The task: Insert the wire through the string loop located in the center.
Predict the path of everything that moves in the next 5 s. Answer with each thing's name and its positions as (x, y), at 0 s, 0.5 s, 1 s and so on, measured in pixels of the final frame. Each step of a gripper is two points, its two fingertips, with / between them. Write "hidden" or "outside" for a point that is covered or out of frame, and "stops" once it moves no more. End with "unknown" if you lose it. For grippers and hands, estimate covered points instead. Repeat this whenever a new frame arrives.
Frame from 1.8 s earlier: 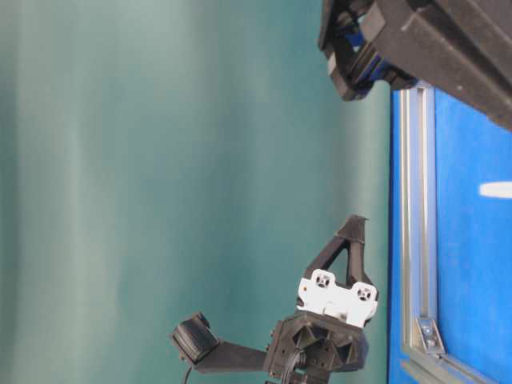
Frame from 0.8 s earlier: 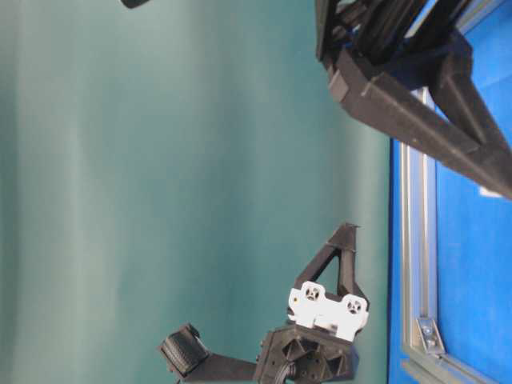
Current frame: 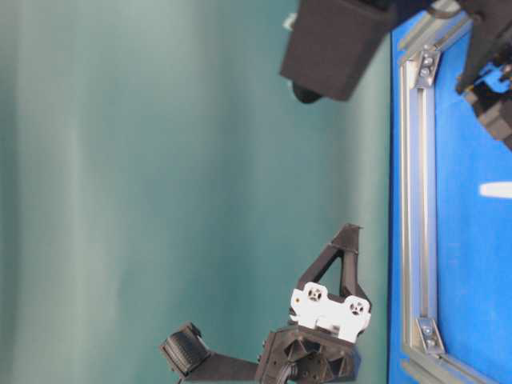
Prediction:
left gripper: (358, 226)/(349, 225) (358, 226)/(349, 225) (361, 228)/(351, 226) (362, 229)/(352, 226) (364, 230)/(353, 227) (365, 230)/(354, 227) (366, 232)/(356, 228) (367, 233)/(357, 230) (368, 235)/(357, 232) stops

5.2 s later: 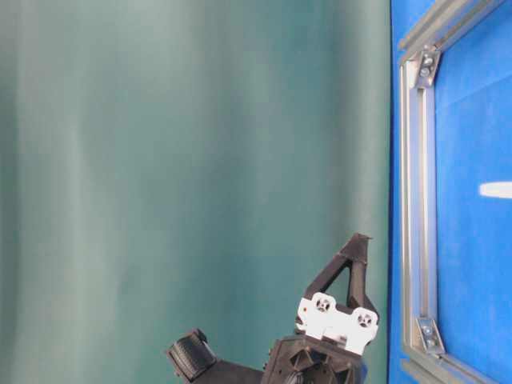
black USB wire: hidden (478, 106) (475, 106) (477, 106) (477, 106) (477, 106) (482, 110) (503, 137) (502, 213) (502, 232) (502, 234)
left gripper: (369, 237)/(358, 234) (370, 238)/(359, 235) (370, 238)/(359, 235) (370, 238)/(359, 235) (370, 238)/(359, 235) (370, 238)/(359, 235) (370, 238)/(359, 235) (370, 238)/(359, 235) (371, 238)/(361, 235) (380, 239)/(369, 236) (409, 251)/(398, 246)
right gripper: outside (475, 34)/(466, 38) (473, 34)/(464, 38) (474, 36)/(465, 40) (474, 36)/(466, 40) (474, 36)/(466, 40) (480, 39)/(471, 43) (501, 69)/(493, 72) (504, 160)/(494, 162) (505, 185)/(496, 187) (506, 189)/(497, 191)

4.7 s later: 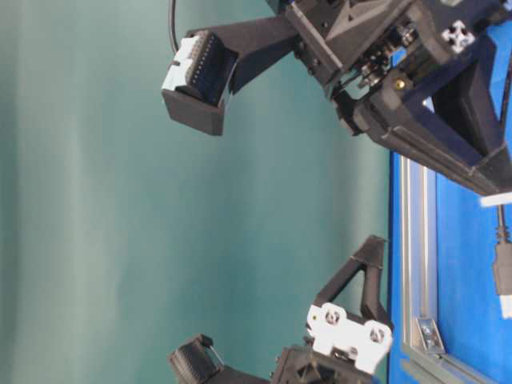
black USB wire: (502, 234) (502, 234) (502, 234) (502, 234) (502, 217) (500, 216) (497, 216) (495, 219) (496, 228) (497, 254) (497, 300)
left gripper: (384, 240)/(374, 236) (428, 258)/(415, 253) (471, 276)/(457, 270) (483, 275)/(452, 266) (510, 261)/(497, 250) (510, 262)/(500, 255) (510, 270)/(502, 268) (510, 274)/(504, 276) (510, 274)/(504, 276) (510, 300)/(504, 302) outside
right gripper: (506, 189)/(497, 191) (506, 189)/(497, 191) (506, 189)/(497, 191) (506, 189)/(497, 191) (506, 189)/(497, 191) (504, 188)/(495, 191) (502, 188)/(492, 191) (504, 184)/(489, 190) (510, 174)/(485, 187) (510, 166)/(483, 184) (510, 152)/(481, 174)

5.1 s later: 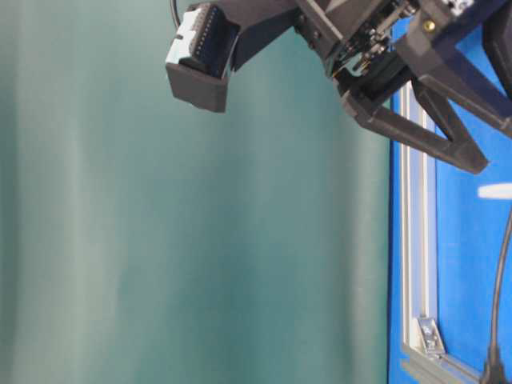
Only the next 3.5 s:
black USB wire: (496, 316) (506, 337) (508, 352) hidden hidden hidden hidden hidden
right gripper: (510, 146)/(481, 168) (510, 146)/(481, 168) (510, 146)/(480, 169) (510, 146)/(479, 169) (476, 142)/(439, 165) (441, 138)/(398, 161) (425, 131)/(382, 156) (421, 130)/(379, 155)

